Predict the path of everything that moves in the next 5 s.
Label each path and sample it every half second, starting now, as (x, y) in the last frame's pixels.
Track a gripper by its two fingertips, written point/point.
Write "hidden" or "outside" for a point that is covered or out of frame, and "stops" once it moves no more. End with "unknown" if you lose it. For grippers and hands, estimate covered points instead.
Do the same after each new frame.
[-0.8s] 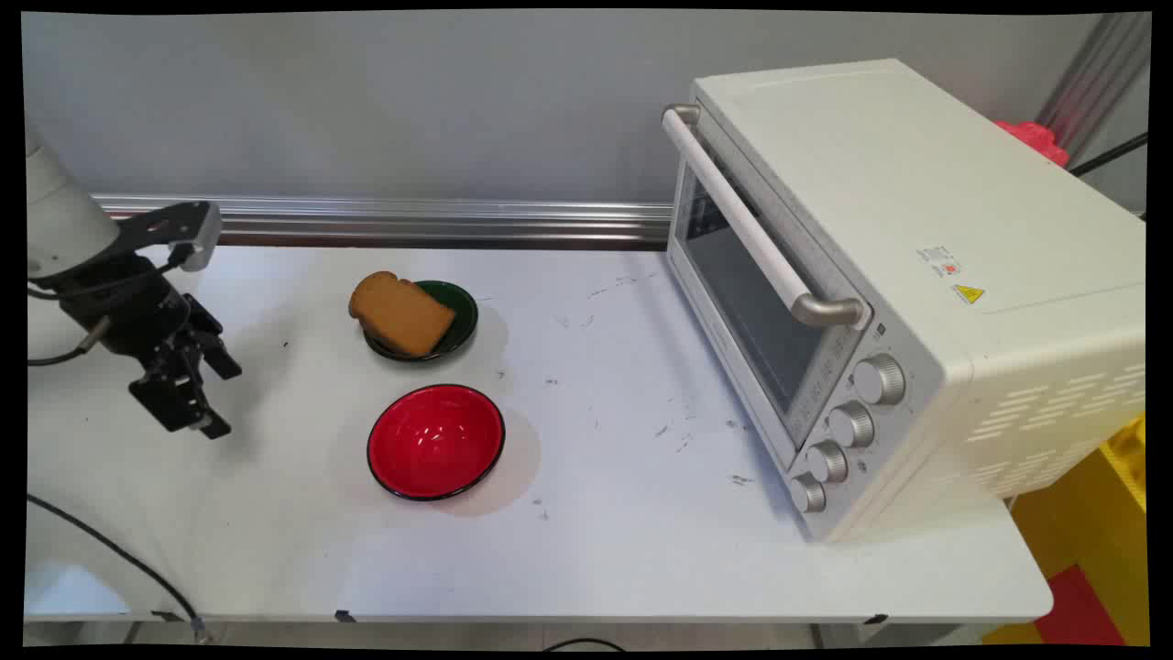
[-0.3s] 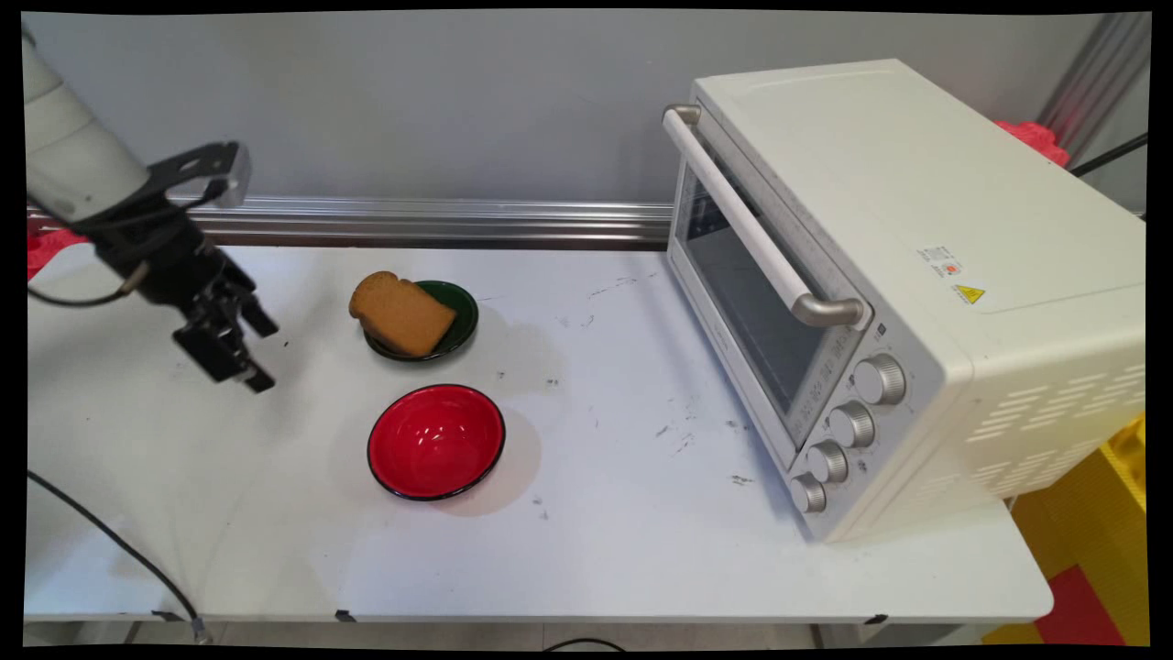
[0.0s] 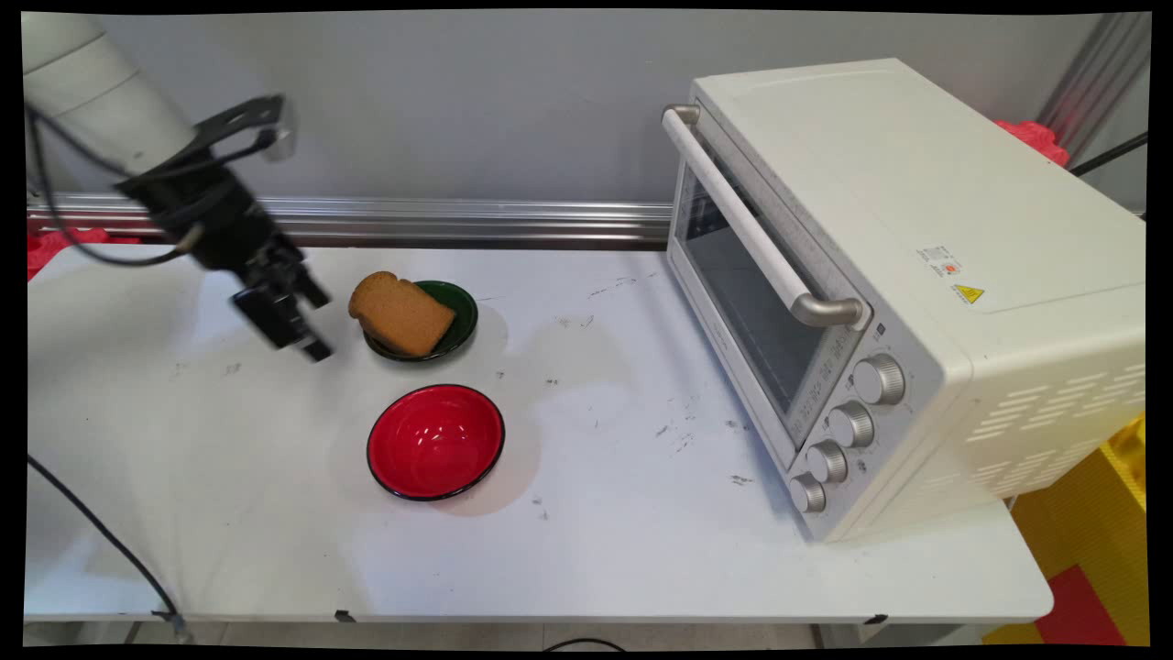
black robot gripper: (323, 356)/(323, 302) (470, 292)/(457, 249) (552, 247)/(537, 209) (629, 203)/(613, 171) (706, 160)/(689, 132) (715, 161)/(698, 132) (715, 157)/(699, 130) (733, 169)/(715, 140) (747, 176)/(727, 147) (746, 187)/(727, 157) (719, 206)/(702, 175)

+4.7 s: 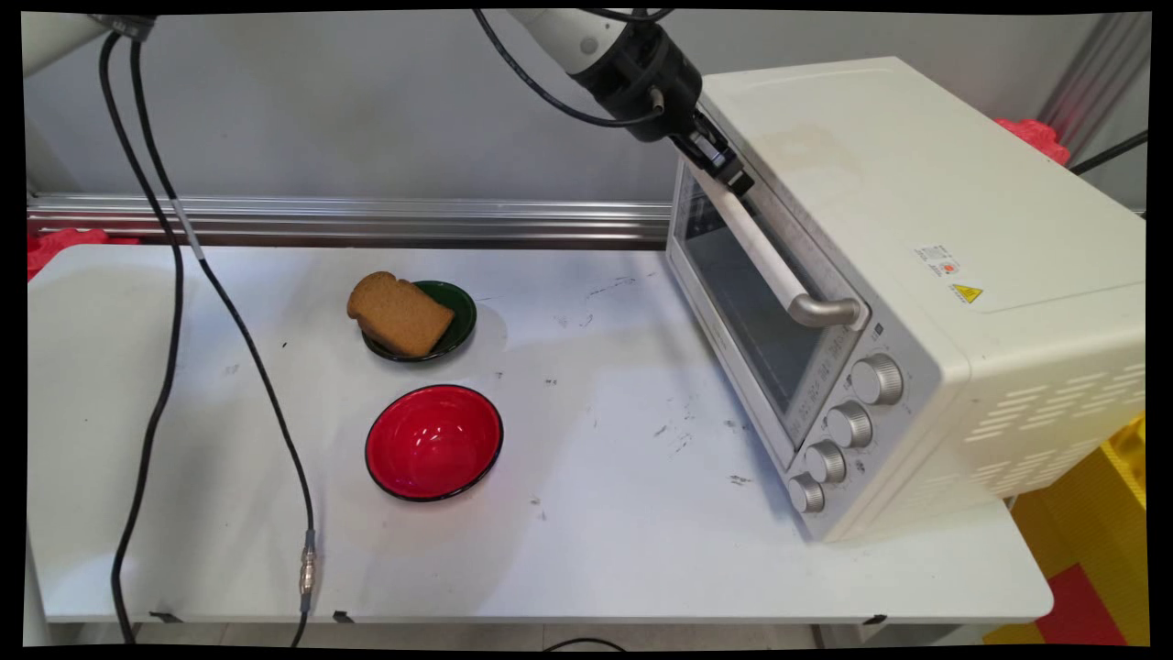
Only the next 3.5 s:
toaster oven glass door with handle: (751, 275) (728, 284) (705, 293) (683, 301) (672, 309) (660, 316) (650, 324) (642, 331)
black robot gripper: (744, 191)/(726, 161) (706, 213)/(690, 183) (668, 236)/(653, 204) (631, 258)/(618, 225) (615, 275)/(603, 242) (599, 293)/(587, 259) (583, 310)/(572, 275) (573, 322)/(562, 287)

